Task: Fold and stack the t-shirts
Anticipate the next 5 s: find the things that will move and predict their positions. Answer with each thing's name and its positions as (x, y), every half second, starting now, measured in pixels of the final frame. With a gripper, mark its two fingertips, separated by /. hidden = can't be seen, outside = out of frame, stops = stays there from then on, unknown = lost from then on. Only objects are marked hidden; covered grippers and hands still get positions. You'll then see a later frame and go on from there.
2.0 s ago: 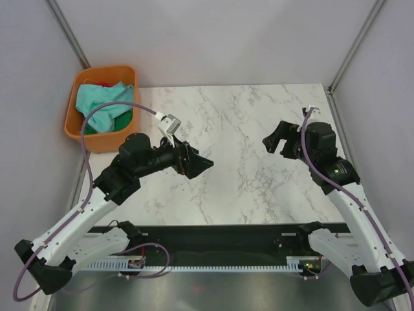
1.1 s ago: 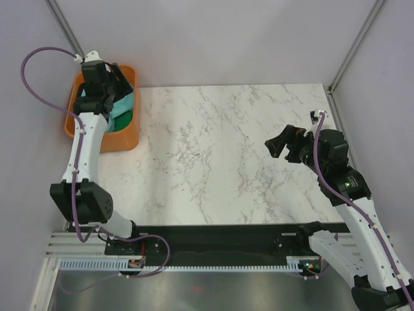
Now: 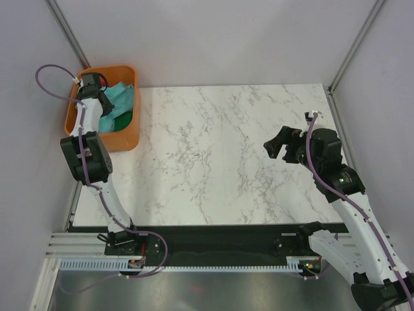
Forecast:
teal t-shirt: (110, 105) (130, 82) (210, 126) (231, 172) (243, 192) (247, 168) (241, 139) (235, 159) (233, 163) stops
robot's left gripper: (107, 113)/(107, 113) (138, 53)/(138, 53) (204, 70)/(205, 71) (200, 170)/(213, 171) (196, 188)/(210, 188) (209, 173)/(209, 173) (199, 121)/(199, 121) (178, 177)/(188, 177) (190, 148)/(203, 147) (215, 144)/(227, 142) (224, 157)/(235, 154)
robot's right gripper: (265, 144)/(284, 146) (267, 141)/(286, 143) (271, 142)/(290, 145) (270, 169)/(283, 173) (271, 173)/(284, 178) (275, 151)/(275, 151) (304, 111)/(304, 111) (303, 163)/(303, 163) (300, 169)/(300, 169) (295, 170)/(295, 170) (293, 173)/(293, 173)

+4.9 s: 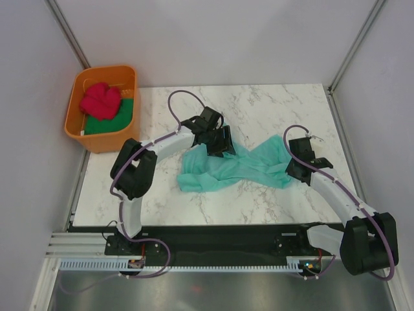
teal t-shirt: (233, 164) (233, 164) (230, 163) (227, 168) (225, 173) (224, 169) (224, 171) (224, 168) (217, 137) (236, 154) (245, 162)
robot's left gripper: (224, 156)/(235, 153) (229, 153)/(229, 153) (209, 134)/(209, 134) (195, 164)/(195, 164) (192, 182)/(192, 182) (200, 151)/(200, 151) (200, 148)/(200, 148) (197, 158)/(197, 158) (191, 79)/(191, 79) (197, 151)/(197, 151) (186, 183)/(200, 181)
robot's right gripper: (293, 172)/(293, 172) (291, 172)/(294, 173) (287, 153)/(294, 157) (280, 154)/(287, 158) (276, 154)/(285, 158) (276, 135)/(276, 135) (270, 127)/(277, 132) (271, 152)/(274, 153) (287, 87)/(287, 87) (298, 139)/(298, 139) (296, 168)/(303, 173)

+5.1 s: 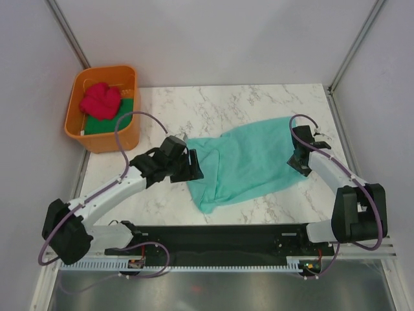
robot's left gripper: (189, 178)/(203, 176) (200, 180)/(209, 180) (206, 184)/(215, 184) (206, 184)/(215, 185) (206, 183)/(215, 184) (192, 174)/(198, 174) (200, 184)/(207, 185) (201, 186)/(208, 187) (202, 183)/(202, 183) (195, 180)/(195, 180) (190, 185)/(190, 185)
robot's right gripper: (295, 167)/(302, 173) (293, 168)/(300, 174) (294, 169)/(301, 175) (294, 169)/(301, 175) (295, 169)/(301, 175) (294, 169)/(301, 175) (294, 169)/(301, 175) (294, 168)/(301, 174) (294, 169)/(301, 174) (308, 178)/(314, 184) (303, 172)/(309, 178)

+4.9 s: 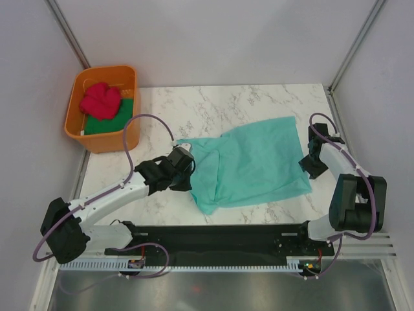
teal t-shirt: (250, 165) (250, 165) (250, 165) (250, 158) (249, 148) (244, 178) (230, 99) (227, 92) (237, 143) (239, 148) (243, 145)
robot's left gripper: (190, 186)/(190, 186) (189, 185)/(189, 185) (188, 186)/(188, 186) (187, 165)/(187, 165) (167, 140)/(167, 140) (194, 116)/(194, 116) (169, 32)/(169, 32) (164, 94)/(164, 94) (175, 178)/(175, 178) (179, 182)/(179, 182) (190, 144)/(190, 144)
robot's right gripper: (304, 171)/(310, 178) (296, 175)/(302, 180) (299, 178)/(303, 182) (312, 157)/(312, 157) (353, 140)/(353, 140) (320, 117)/(320, 117) (315, 37)/(315, 37) (322, 98)/(322, 98) (308, 176)/(308, 176) (311, 184)/(311, 184) (310, 172)/(310, 172)

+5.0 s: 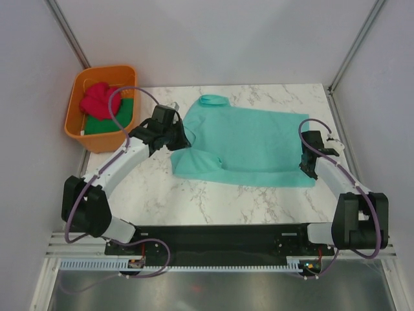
robot's left gripper: (190, 145)/(190, 145) (195, 130)/(195, 130) (196, 129)/(196, 129) (195, 130)/(195, 130) (194, 129)/(194, 129) (191, 128)/(195, 128) (199, 136)/(204, 135) (184, 168)/(189, 167) (173, 179)/(179, 178) (174, 165)/(184, 161) (177, 166)/(180, 165)
robot's right gripper: (310, 173)/(310, 173) (314, 168)/(314, 168) (316, 164)/(316, 164) (312, 159)/(312, 159) (314, 160)/(314, 160) (312, 156)/(316, 160) (312, 157)/(314, 159) (311, 172)/(312, 173) (313, 180)/(315, 181) (313, 154)/(317, 157) (313, 153)/(317, 156)

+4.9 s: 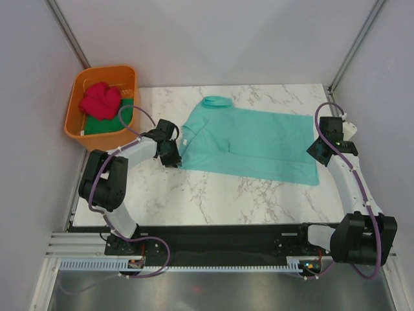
teal t-shirt: (248, 143) (241, 146) (237, 147) stops
robot's left gripper: (177, 166)/(181, 165) (172, 174)/(172, 174) (173, 126)/(185, 123) (187, 108)/(197, 107) (189, 110)/(199, 108) (193, 111)/(193, 111) (193, 107)/(193, 107) (190, 96)/(193, 95) (188, 109)/(194, 108) (190, 111)/(190, 111) (186, 100)/(186, 100)
robot's right gripper: (313, 153)/(317, 156) (314, 151)/(319, 155) (300, 132)/(308, 135) (289, 121)/(298, 124) (291, 117)/(300, 119) (291, 115)/(300, 117) (295, 113)/(295, 113) stops

